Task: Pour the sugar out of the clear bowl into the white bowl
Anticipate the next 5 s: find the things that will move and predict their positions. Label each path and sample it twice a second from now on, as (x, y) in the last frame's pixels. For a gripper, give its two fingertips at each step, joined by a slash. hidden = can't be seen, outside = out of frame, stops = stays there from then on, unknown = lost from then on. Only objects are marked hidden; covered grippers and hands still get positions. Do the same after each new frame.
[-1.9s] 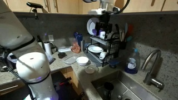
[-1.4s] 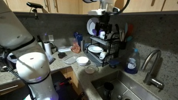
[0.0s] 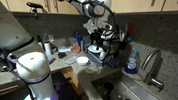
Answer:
gripper: (97, 50)/(92, 45) (97, 50)/(91, 45) (94, 52)/(87, 48) (94, 55)/(86, 53) (94, 58)/(85, 56) (94, 59)/(85, 57) (94, 63)/(86, 60) (92, 65)/(85, 61) (92, 62)/(85, 60) (93, 61)/(85, 59) (94, 62)/(86, 60)

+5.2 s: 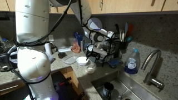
clear bowl: (90, 68) (90, 68) (90, 68) (90, 68) (89, 68) (90, 68) (91, 68) (92, 65) (89, 59) (85, 54) (84, 51)
gripper: (94, 62)/(87, 60) (93, 63)/(86, 61) (96, 62)/(89, 61) (98, 64)/(90, 63) (96, 67)/(91, 66) (94, 67)/(93, 67) (96, 68)/(95, 68) (99, 64)/(98, 64) (96, 58)/(95, 57) (91, 53)/(90, 52) (88, 49)/(88, 49)

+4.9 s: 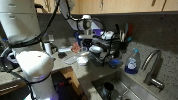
clear bowl: (83, 52) (85, 50) (87, 50) (90, 49) (91, 49) (91, 49) (90, 48) (87, 50) (85, 51) (84, 51) (83, 52)
gripper: (89, 50)/(88, 50) (89, 48)/(89, 48) (92, 48)/(91, 48) (95, 46)/(94, 46) (96, 46)/(95, 46) (96, 46)/(95, 46) (95, 46)/(94, 46) (92, 47)/(91, 47) (88, 46)/(88, 46) (87, 47)/(86, 47) (87, 49)/(86, 49)

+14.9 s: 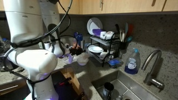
clear bowl: (84, 56) (84, 56) (84, 55) (84, 55) (85, 55) (86, 55) (86, 55) (87, 54) (87, 53) (88, 52) (88, 51)

